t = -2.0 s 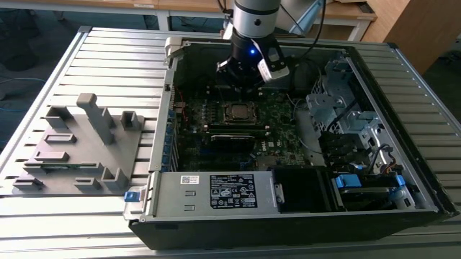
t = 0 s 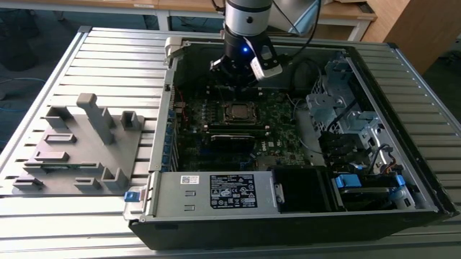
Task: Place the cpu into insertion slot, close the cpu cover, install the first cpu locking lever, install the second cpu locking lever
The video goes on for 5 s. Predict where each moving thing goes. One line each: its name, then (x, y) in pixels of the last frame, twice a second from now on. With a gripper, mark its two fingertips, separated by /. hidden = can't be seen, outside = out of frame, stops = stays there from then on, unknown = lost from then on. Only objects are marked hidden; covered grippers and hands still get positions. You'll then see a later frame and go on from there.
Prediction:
gripper: (238, 98)/(238, 98) (234, 98)/(233, 98) (230, 98)/(230, 98) (230, 98)/(230, 98) (227, 98)/(227, 98) (226, 98)/(226, 98) stops

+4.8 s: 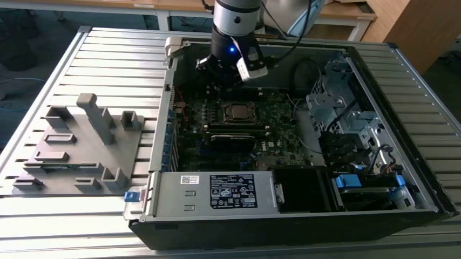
gripper: (224, 98)/(224, 98) (222, 98)/(222, 98) (220, 98)/(220, 98) (218, 98)/(218, 98) (217, 98)/(217, 98) (217, 96)/(217, 96) (217, 95)/(217, 95) (215, 94)/(215, 94) (214, 92)/(214, 92) (213, 89)/(213, 89) (213, 87)/(213, 87)

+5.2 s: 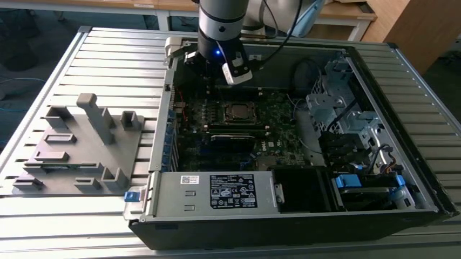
metal CPU locking lever: (218, 94) (218, 94) (219, 93) (221, 91) (228, 91) (234, 94) stops
gripper: (213, 86)/(213, 86) (213, 85)/(213, 85) (215, 85)/(215, 85) (220, 85)/(220, 85) (227, 85)/(227, 85) (232, 86)/(232, 86) stops

